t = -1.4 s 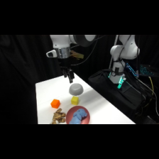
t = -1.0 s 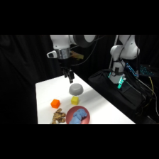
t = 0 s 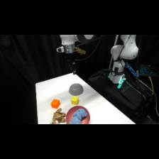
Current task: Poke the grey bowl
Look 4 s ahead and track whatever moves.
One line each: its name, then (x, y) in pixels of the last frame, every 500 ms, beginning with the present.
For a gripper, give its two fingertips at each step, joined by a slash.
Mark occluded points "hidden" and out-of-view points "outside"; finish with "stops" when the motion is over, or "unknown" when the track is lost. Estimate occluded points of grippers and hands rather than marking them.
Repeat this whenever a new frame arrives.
robot gripper: (75, 74)/(71, 71) (74, 74)/(72, 73) (74, 77)/(74, 76) (76, 81)/(75, 81) (77, 85)/(76, 85) (77, 86)/(76, 86) (75, 82)/(75, 82) (74, 77)/(73, 77) (73, 74)/(72, 74)

